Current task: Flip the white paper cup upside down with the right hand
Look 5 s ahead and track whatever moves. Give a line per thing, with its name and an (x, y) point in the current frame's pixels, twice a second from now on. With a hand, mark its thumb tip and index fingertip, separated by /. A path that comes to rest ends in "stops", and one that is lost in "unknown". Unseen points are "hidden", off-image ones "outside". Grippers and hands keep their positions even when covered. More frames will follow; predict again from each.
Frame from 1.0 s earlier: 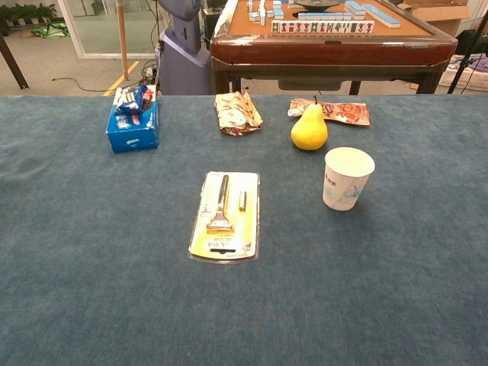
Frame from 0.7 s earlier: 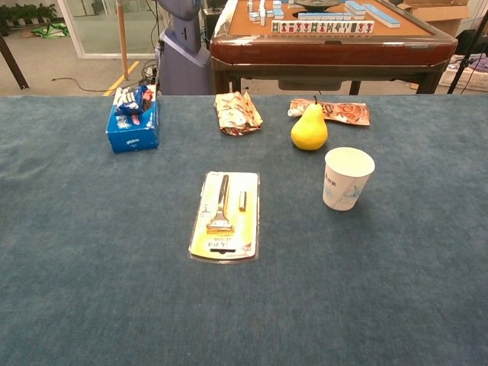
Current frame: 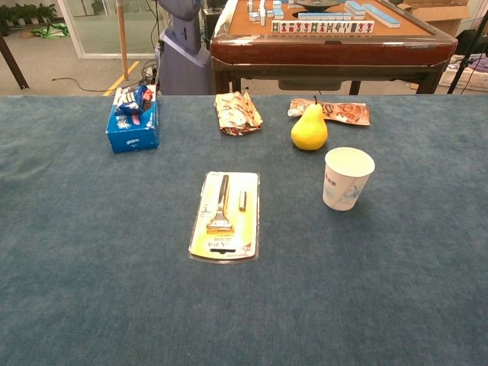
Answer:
white paper cup with floral print: (348, 178) (348, 178) (348, 178) (348, 178) (349, 178) (357, 162) (358, 153) (348, 165) (343, 172) stops
right robot hand: outside (432, 173)/(401, 111) (376, 179)/(349, 127) (362, 184)/(336, 141) (356, 183)/(335, 150) (365, 167)/(342, 143) (368, 163)/(341, 140) (351, 171)/(313, 126) (363, 171)/(326, 119) (388, 178)/(358, 134) (380, 183)/(355, 147)

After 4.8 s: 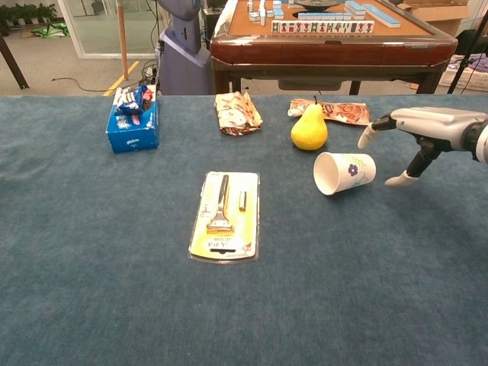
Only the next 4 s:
white paper cup with floral print: (343, 172) (343, 172) (344, 169) (344, 161) (339, 147) (325, 154) (317, 168) stops
right robot hand: (387, 183)/(361, 146) (371, 183)/(347, 150) (368, 176)/(346, 148) (365, 165)/(344, 142) (360, 143)/(332, 128) (352, 142)/(306, 124) (361, 145)/(297, 108) (396, 143)/(352, 87) (450, 155)/(427, 104)

